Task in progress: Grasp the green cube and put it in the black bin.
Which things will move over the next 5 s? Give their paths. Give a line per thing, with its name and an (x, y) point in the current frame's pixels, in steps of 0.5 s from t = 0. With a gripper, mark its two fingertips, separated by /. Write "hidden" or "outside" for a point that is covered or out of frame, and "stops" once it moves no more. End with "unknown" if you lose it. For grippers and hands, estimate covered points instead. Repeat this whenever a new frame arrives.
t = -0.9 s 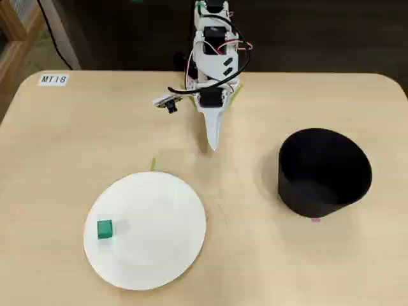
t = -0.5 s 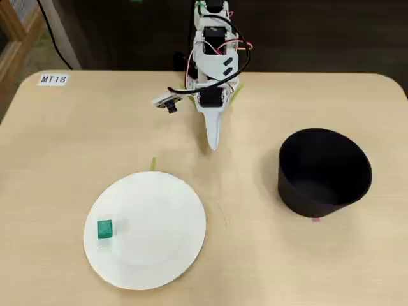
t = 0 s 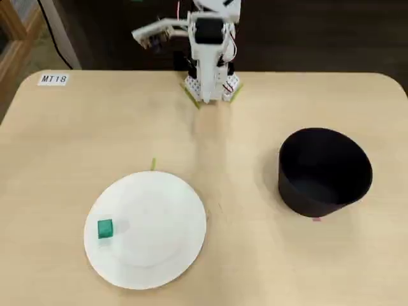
green cube: (105, 229) (105, 229) (105, 229) (105, 229) (105, 229) (105, 229) (105, 227) (106, 221) (164, 165) (302, 144) (302, 157)
white robot gripper: (207, 102)/(207, 99) (151, 157)/(157, 140) (115, 184)/(126, 162) (126, 224)/(132, 197) (103, 230)/(113, 204) (99, 239)/(109, 213) (103, 240)/(111, 216) (101, 231)/(107, 215) (157, 174)/(163, 162) (305, 154)/(300, 145) (277, 135)/(273, 127)

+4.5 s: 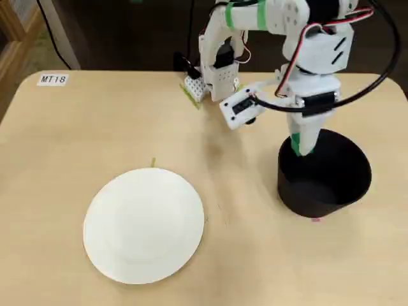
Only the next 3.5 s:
green cube: (302, 144) (302, 157) (302, 171) (303, 184) stops
white robot gripper: (305, 154)/(300, 145) (277, 135)/(273, 127) (248, 115)/(246, 110) (220, 95)/(219, 92) (221, 119)/(219, 116) (221, 136)/(220, 133) stops

